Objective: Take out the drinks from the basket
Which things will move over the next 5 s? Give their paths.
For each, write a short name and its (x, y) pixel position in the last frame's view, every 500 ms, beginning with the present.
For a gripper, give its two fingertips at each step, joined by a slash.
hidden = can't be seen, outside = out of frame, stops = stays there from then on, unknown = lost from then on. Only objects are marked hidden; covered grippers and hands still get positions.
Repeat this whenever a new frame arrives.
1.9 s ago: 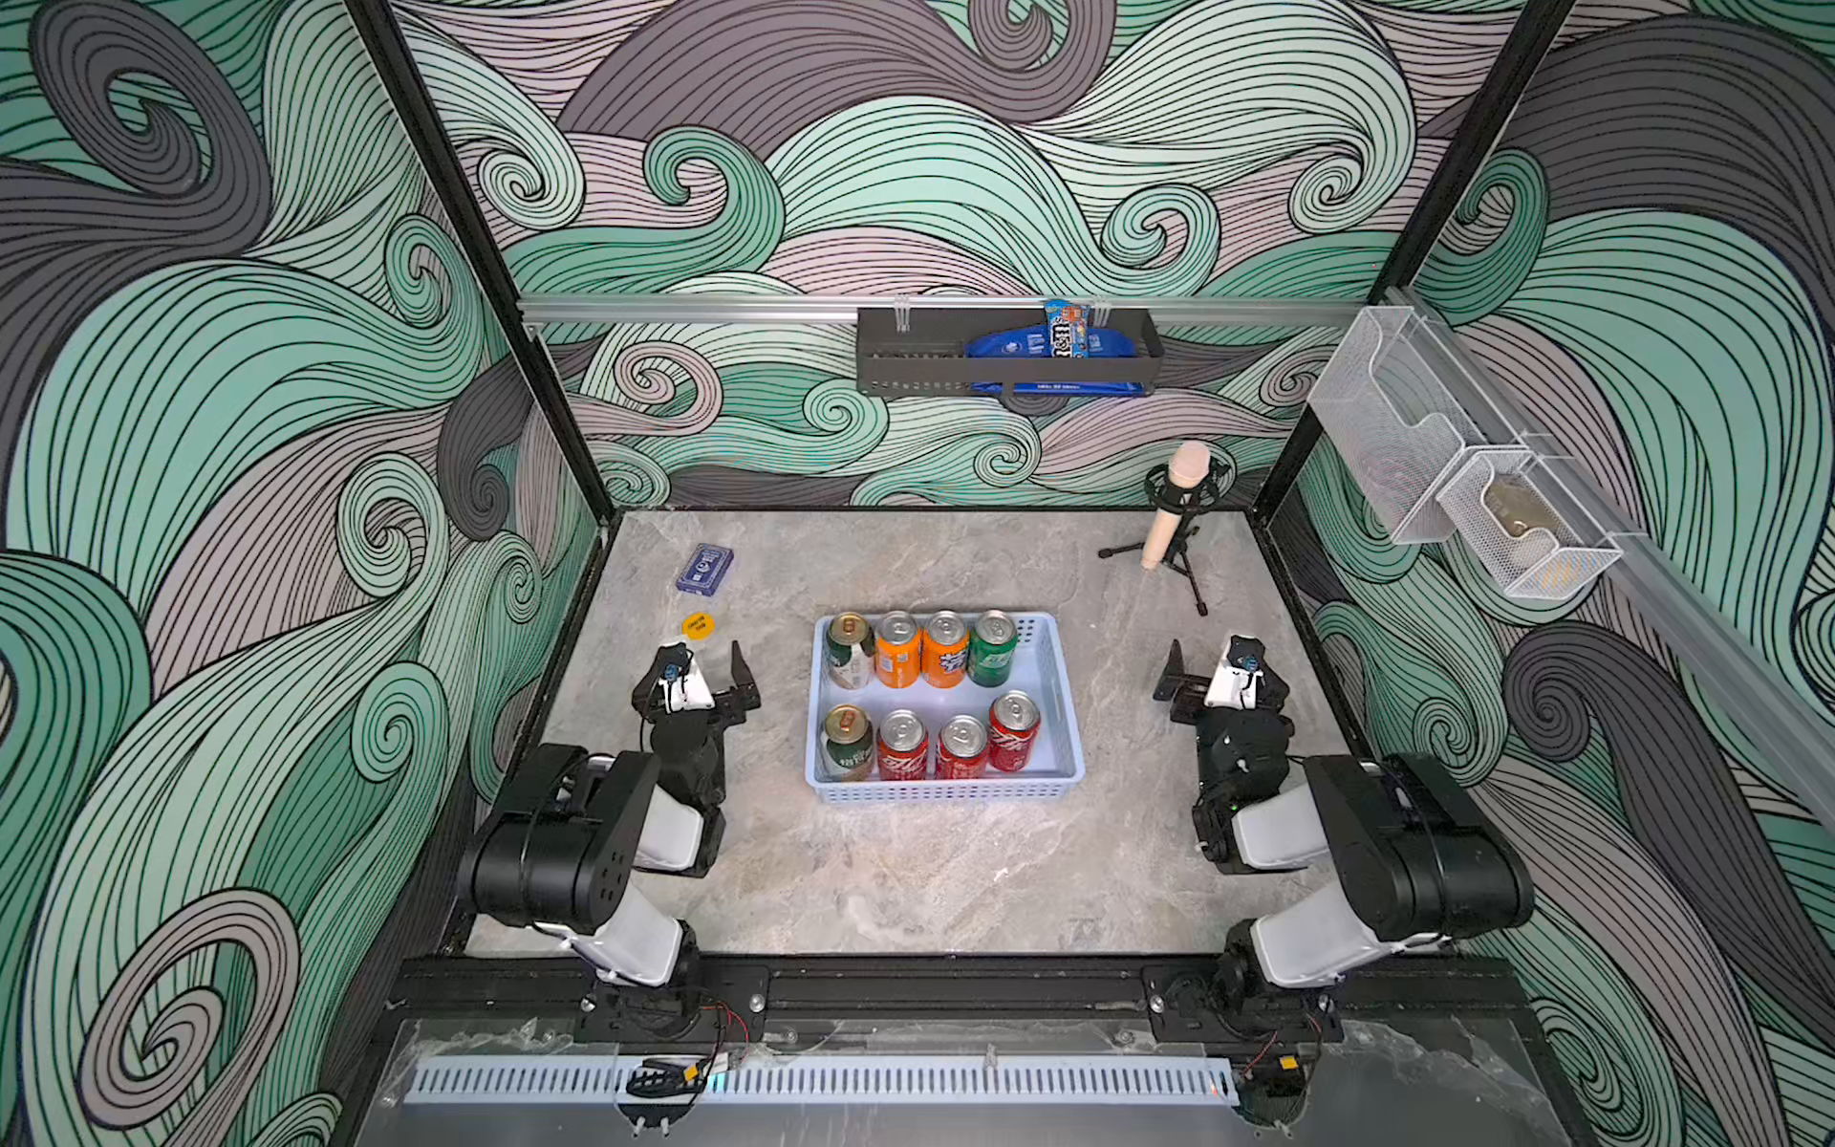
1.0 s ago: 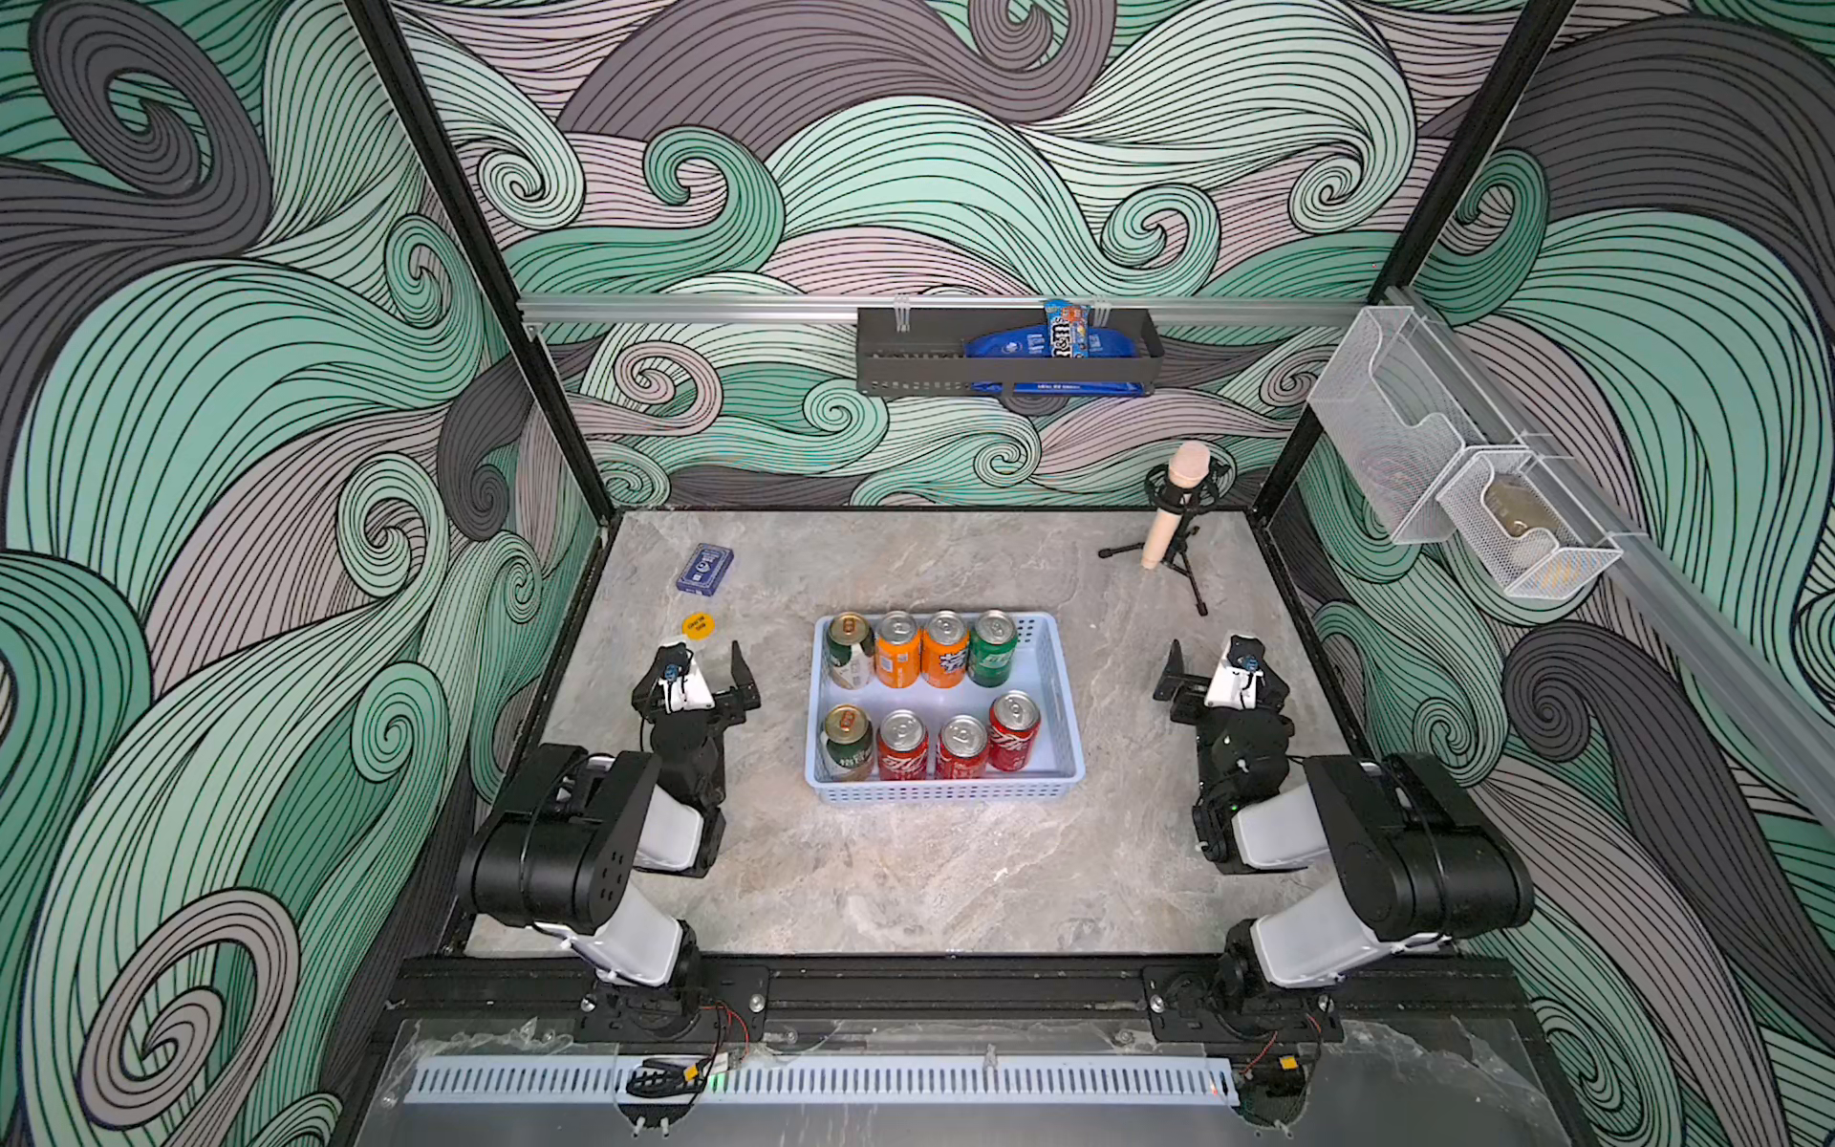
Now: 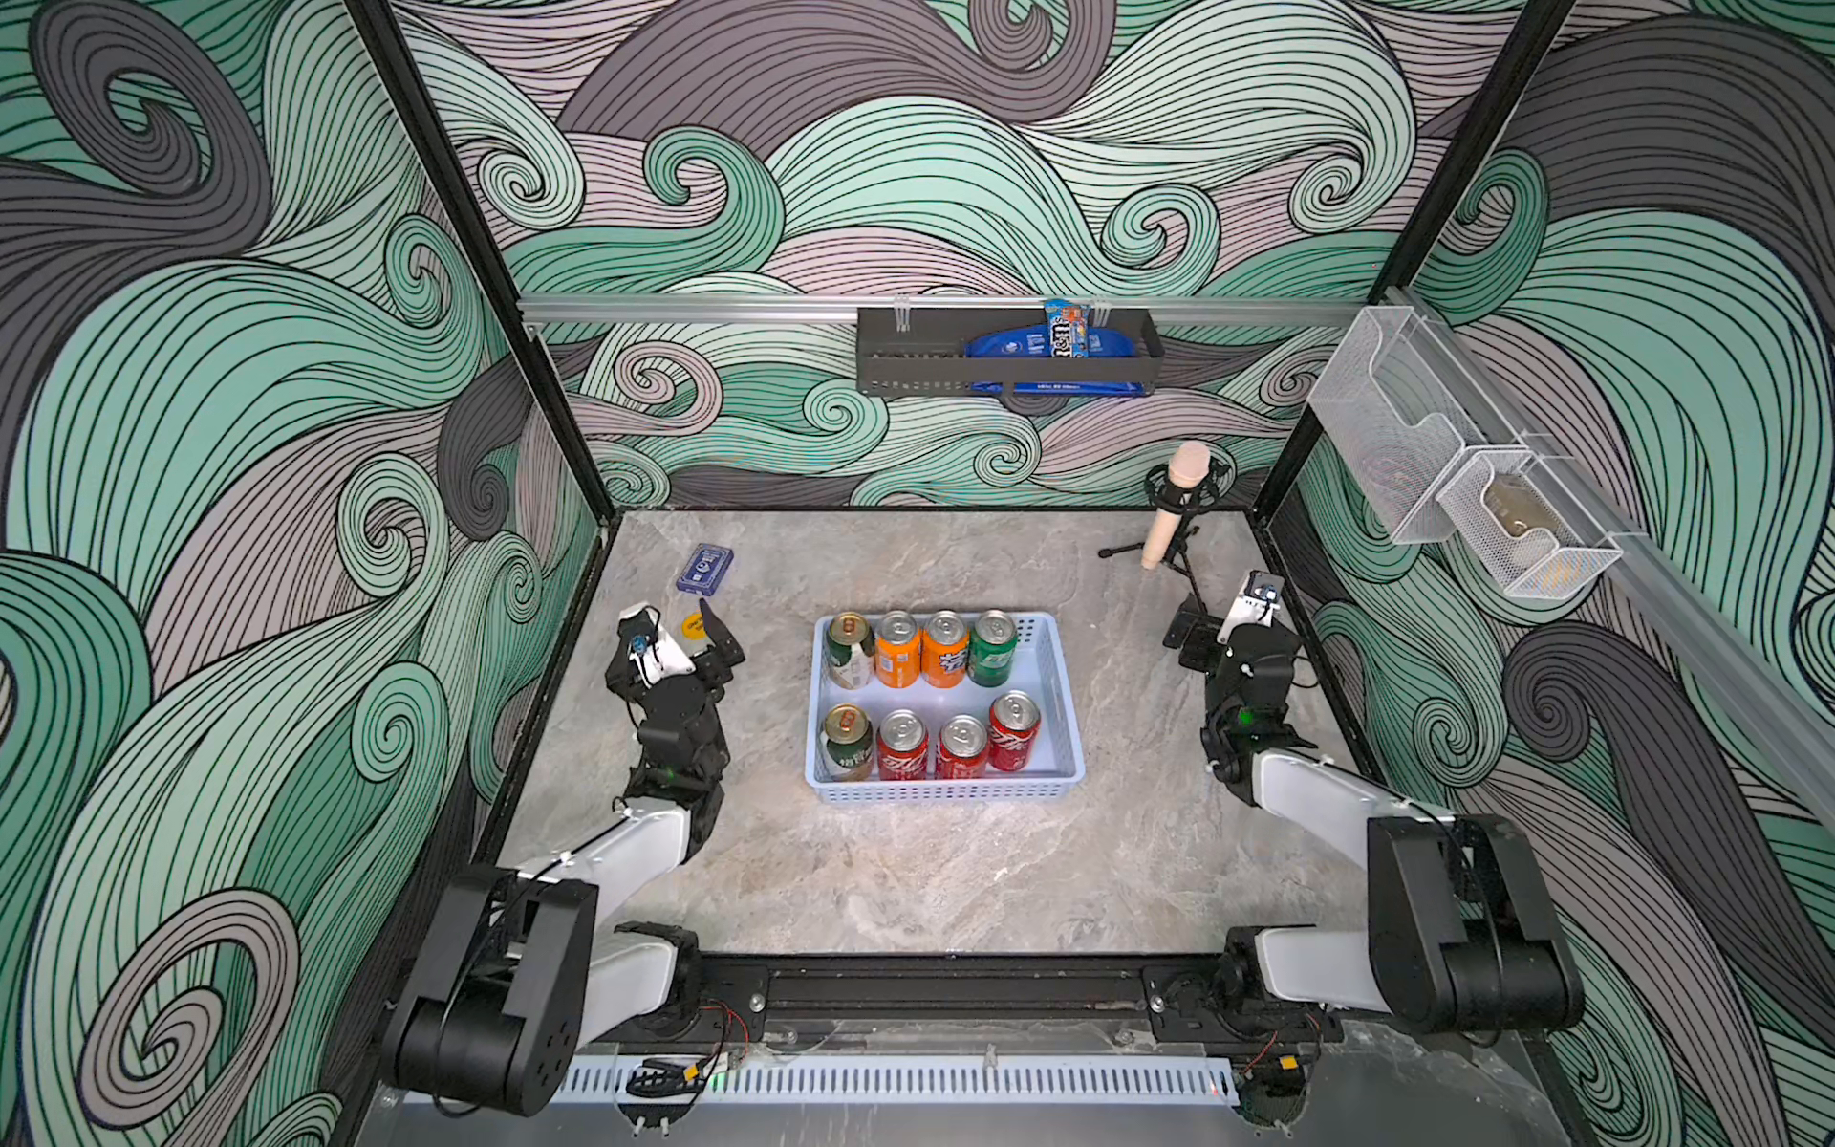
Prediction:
red cola can: (1012, 731) (1012, 731) (1012, 731) (1011, 731) (1010, 731) (1010, 728) (1012, 712) (1013, 695) (1025, 688) (1078, 715) (1110, 739)
left gripper: (628, 614)/(702, 599) (682, 602)/(737, 596) (780, 634)/(806, 657) (787, 648)/(812, 671) (794, 662)/(818, 685) (800, 674)/(823, 696) (801, 673)/(825, 695) (802, 672)/(827, 693) (804, 669)/(830, 689) (809, 661)/(834, 682) (811, 656)/(837, 676)
right gripper: (1190, 594)/(1262, 596) (1130, 628)/(1164, 617) (1049, 645)/(1049, 622) (1027, 675)/(1030, 650) (1004, 705)/(1011, 678) (988, 725)/(996, 697) (994, 710)/(1003, 682) (1001, 695)/(1010, 668) (1016, 688)/(1025, 661) (1066, 715)/(1076, 685) (1094, 739)/(1106, 708)

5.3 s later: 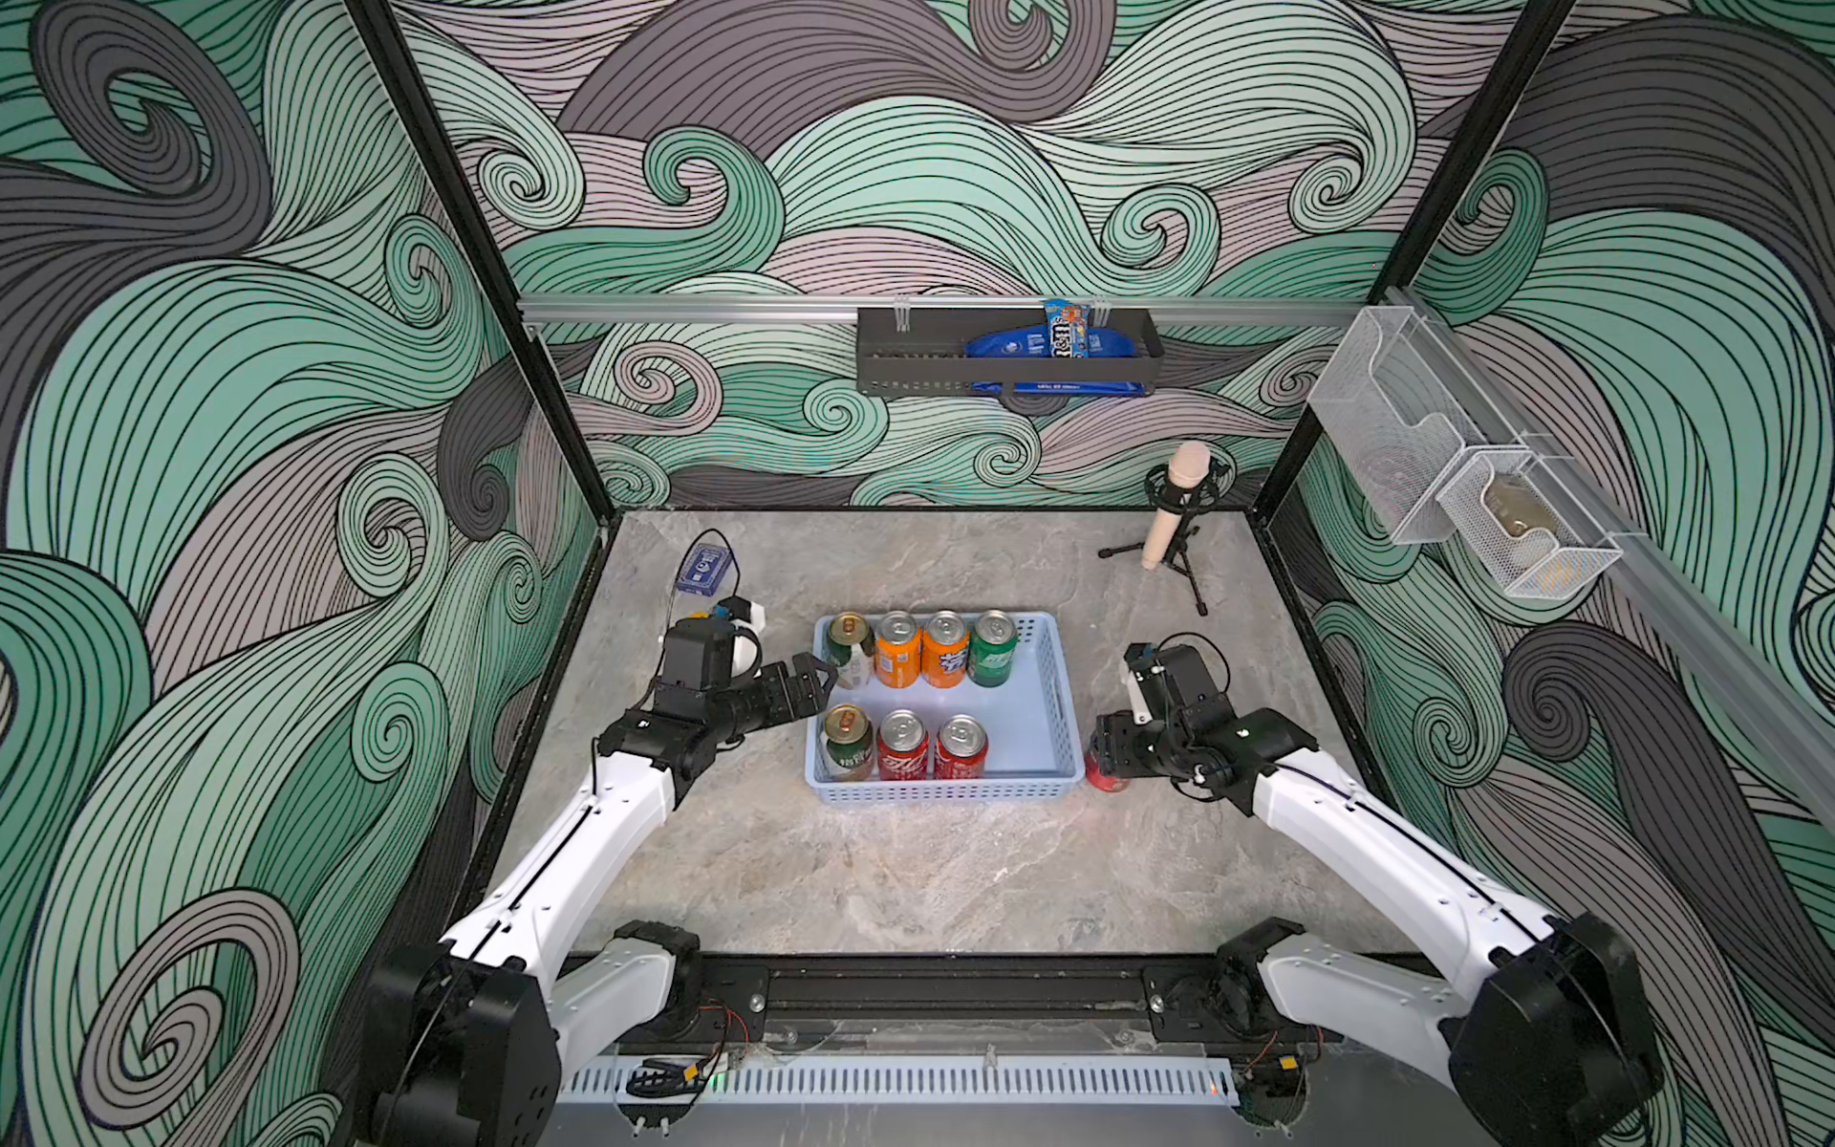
right gripper: (1092, 751)/(1104, 720) (1086, 751)/(1096, 719) (1080, 755)/(1088, 720) (1069, 726)/(1073, 689) (1042, 667)/(1044, 635) (1005, 642)/(1009, 612) (985, 635)/(990, 605) stops

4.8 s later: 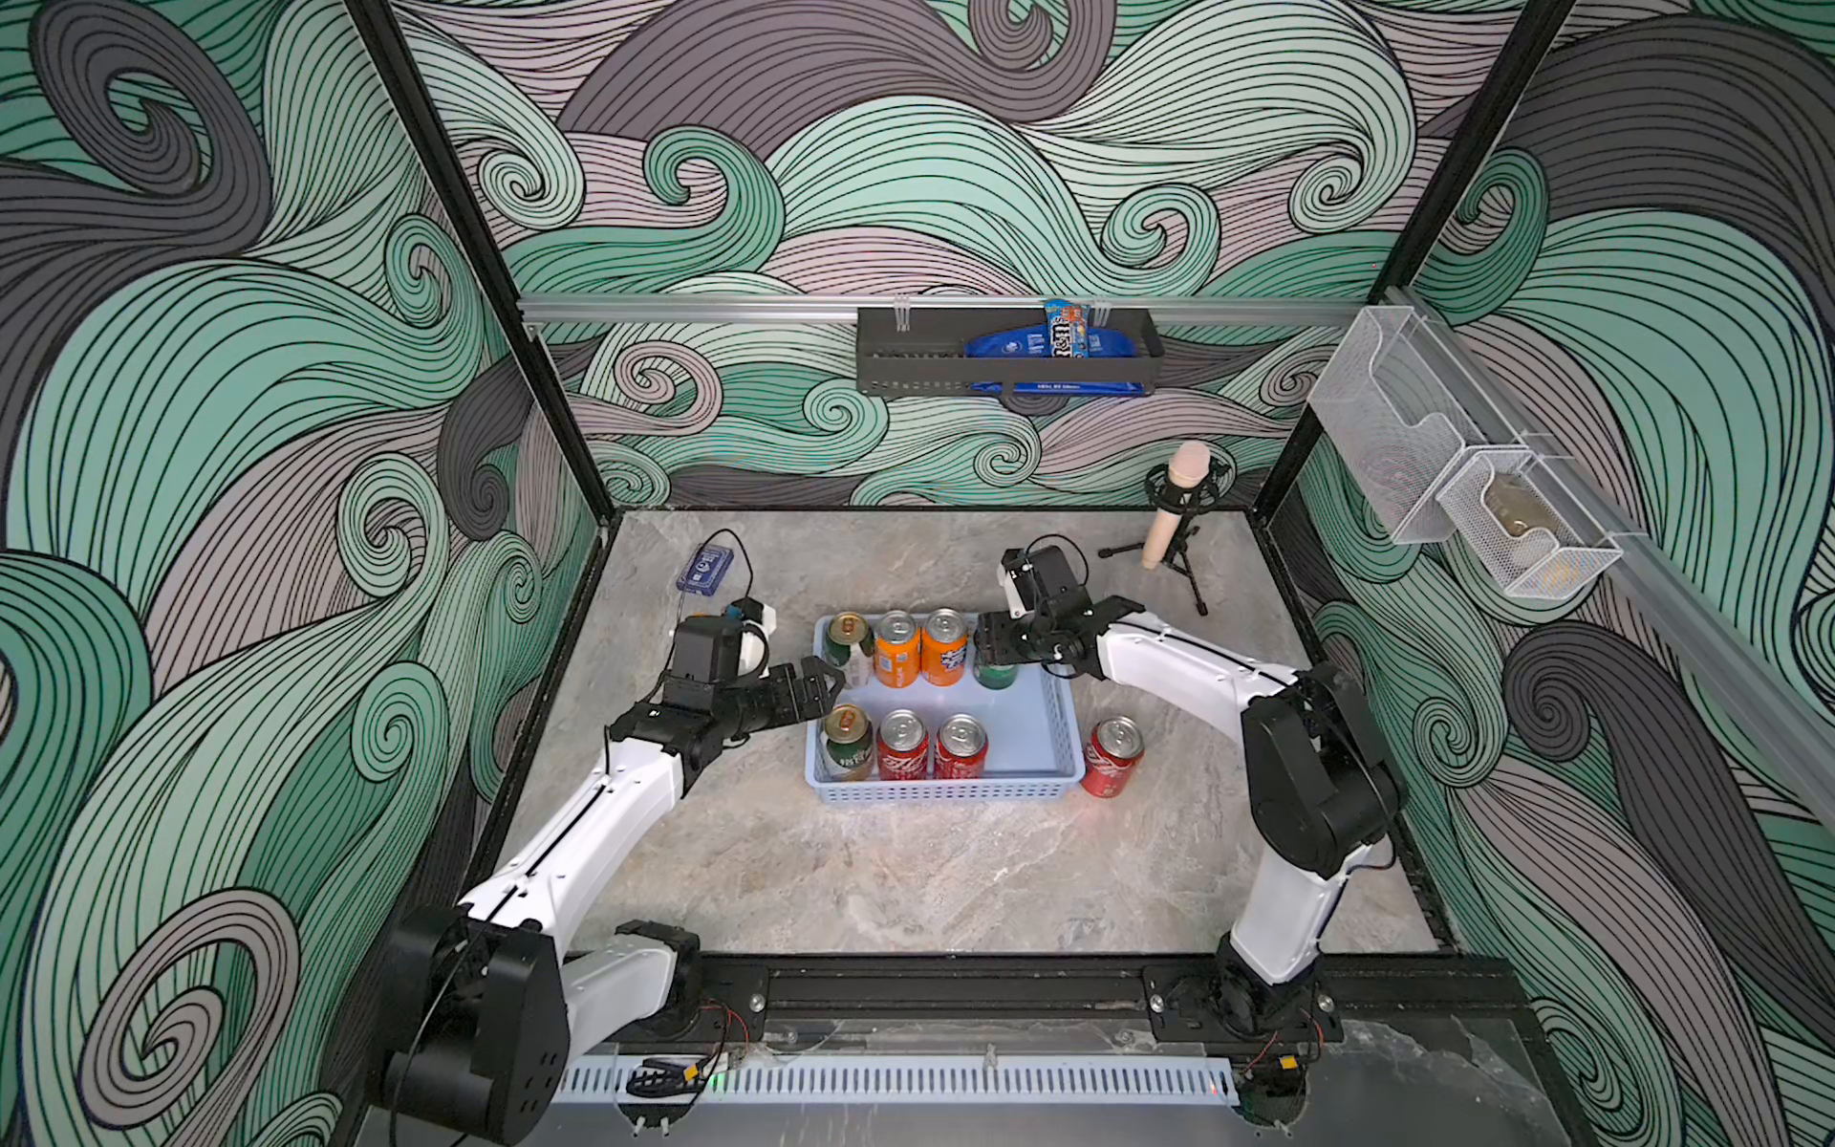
green soda can: (998, 651) (1012, 625) (1066, 617) (1104, 645) (1098, 672) stops
left gripper: (817, 657)/(846, 680) (817, 654)/(846, 677) (823, 637)/(855, 657) (829, 637)/(860, 657) (826, 645)/(852, 665) (823, 653)/(849, 673) (823, 651)/(849, 671) (826, 632)/(857, 647) (821, 612)/(855, 629) stops
right gripper: (978, 645)/(983, 614) (995, 619)/(1004, 591) (1051, 608)/(1062, 582) (1087, 634)/(1095, 608) (1079, 663)/(1087, 632) (1073, 660)/(1081, 631) (1064, 662)/(1076, 626) (1080, 614)/(1075, 582) (1017, 618)/(1009, 586) (958, 619)/(961, 588) (935, 628)/(943, 596)

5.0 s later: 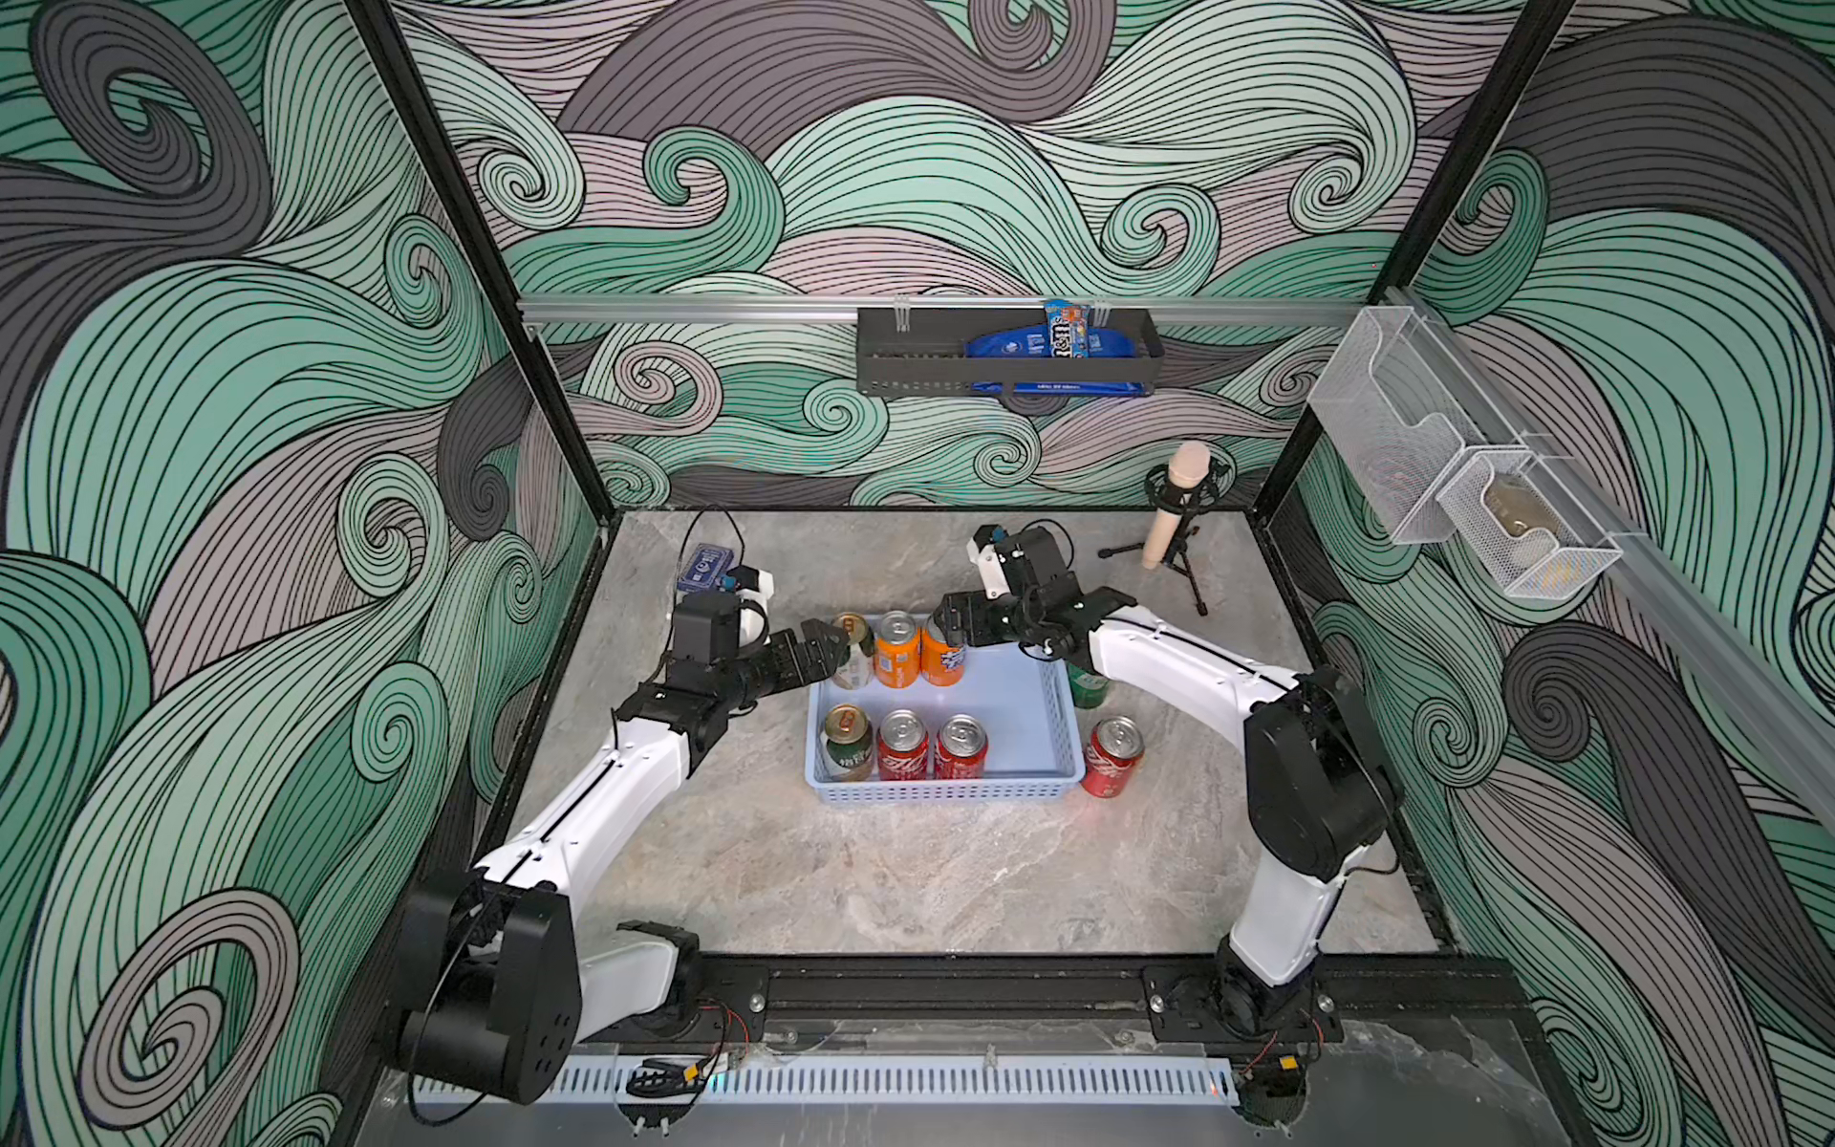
orange soda can: (943, 648) (943, 648) (943, 648) (951, 648) (958, 639) (974, 615) (1006, 566) (998, 570) (1000, 587) stops
right gripper: (935, 628)/(943, 596) (923, 637)/(929, 605) (923, 639)/(929, 610) (931, 645)/(937, 616) (937, 636)/(946, 608) (958, 612)/(966, 585) (992, 563)/(1001, 535) (979, 565)/(985, 539) (983, 581)/(989, 555) (983, 595)/(989, 566) (974, 601)/(977, 568)

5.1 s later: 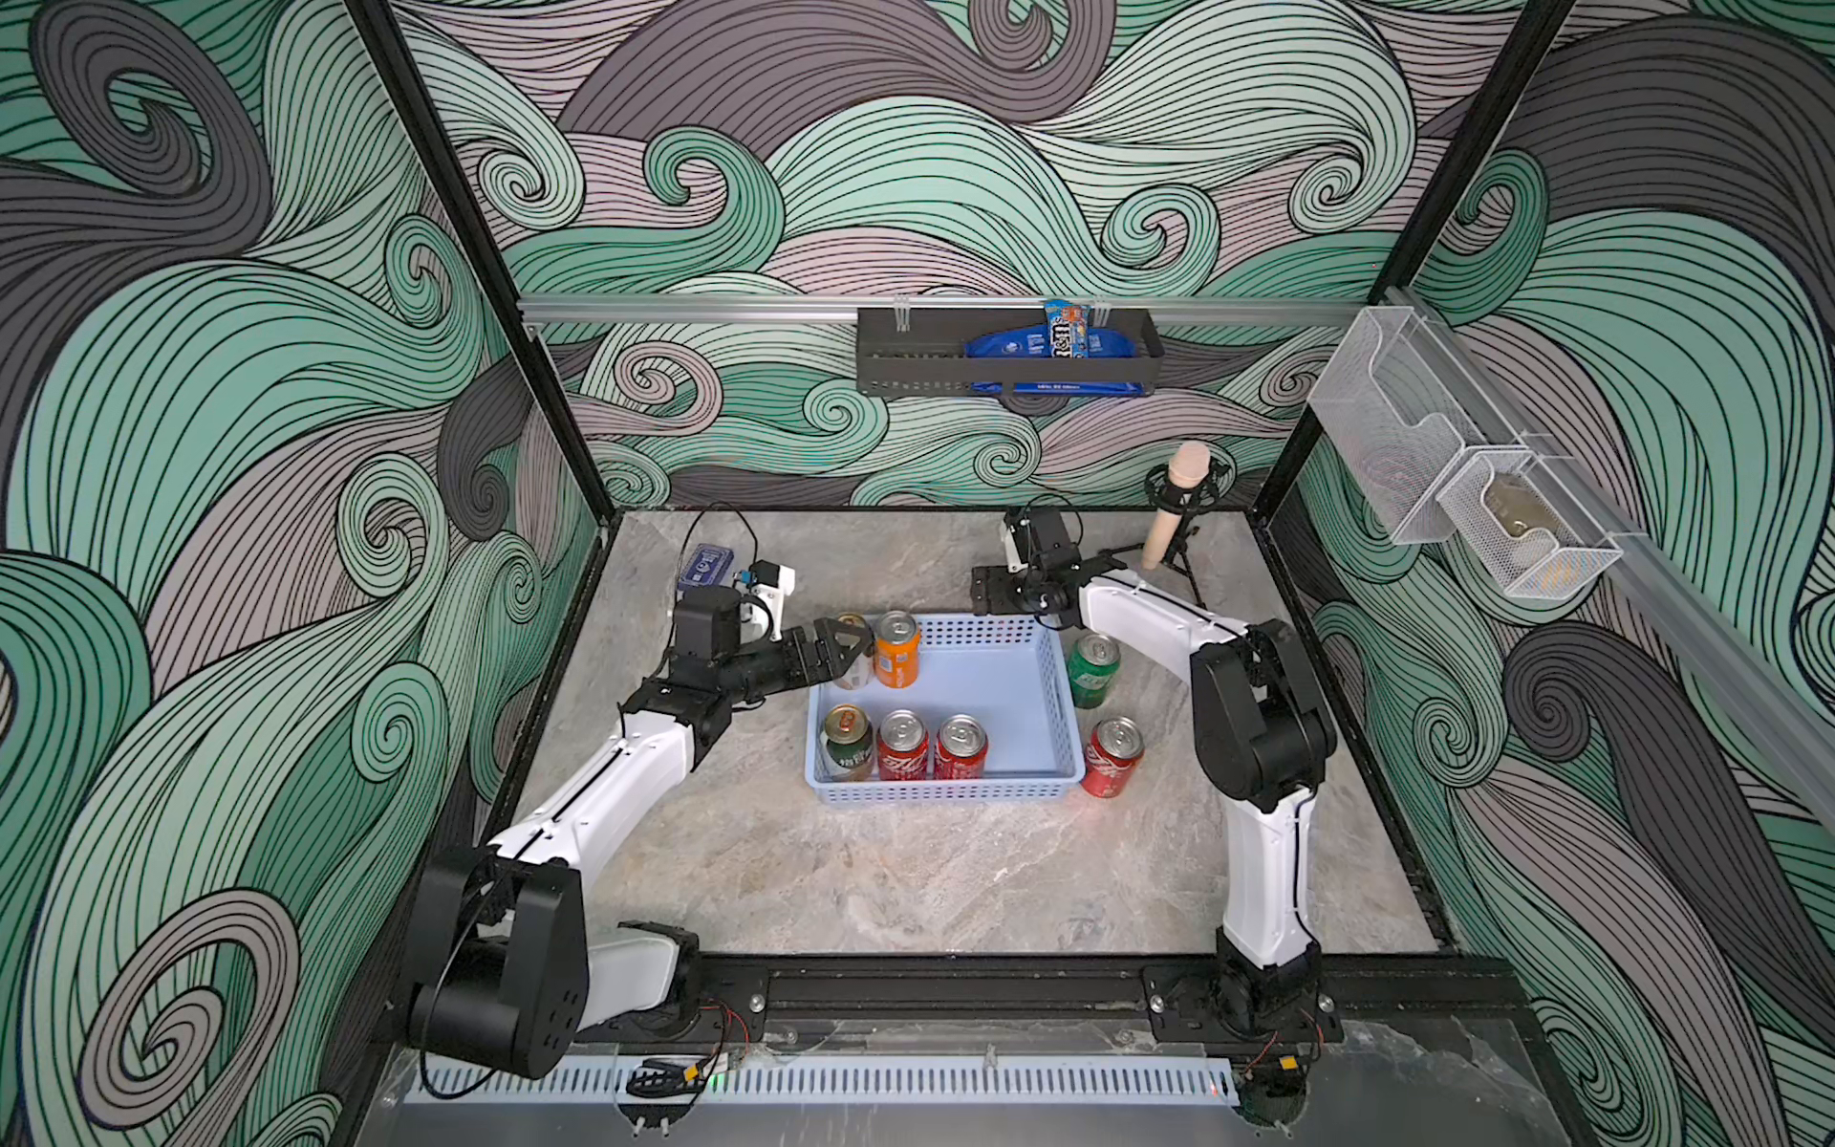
left gripper: (829, 619)/(863, 639) (826, 622)/(860, 639) (820, 633)/(853, 650) (814, 649)/(846, 666) (811, 642)/(847, 654) (809, 657)/(837, 674) stops
right gripper: (972, 602)/(975, 568) (986, 565)/(992, 530) (1001, 628)/(995, 592) (998, 715)/(974, 672) (979, 744)/(948, 704) (969, 774)/(938, 734) (968, 787)/(939, 747) (966, 794)/(940, 754) (966, 792)/(945, 754) (976, 783)/(956, 747) (992, 770)/(970, 733)

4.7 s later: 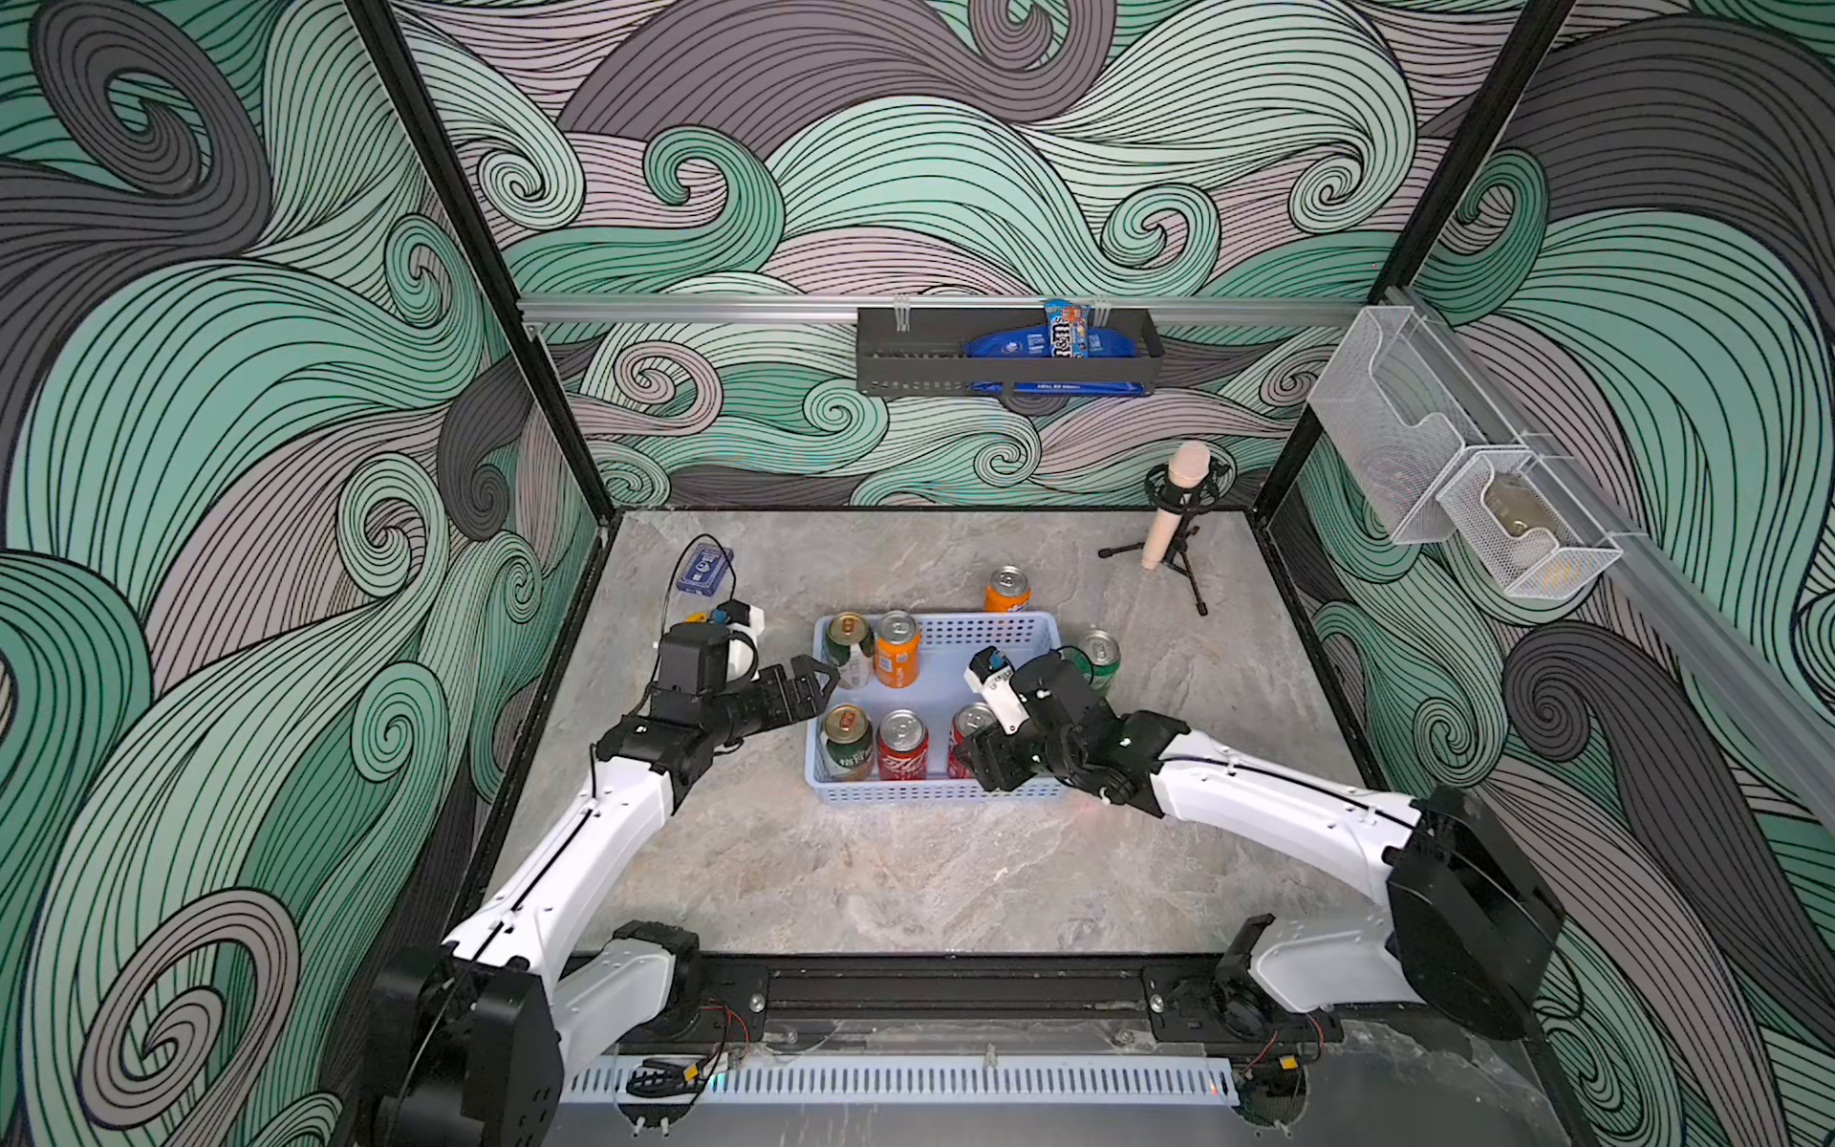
red cola can: (972, 746) (983, 727) (993, 730) (1003, 764) (1011, 791) (1018, 802) (1031, 813) stops
right gripper: (983, 780)/(963, 743) (997, 765)/(973, 728) (1010, 770)/(983, 733) (1023, 804)/(995, 767) (1031, 830)/(1002, 792) (1034, 840)/(1007, 803) (1043, 852)/(1018, 815) (1044, 859)/(1020, 821) (1033, 866)/(1005, 825) (1018, 849)/(986, 801) (988, 781)/(957, 733)

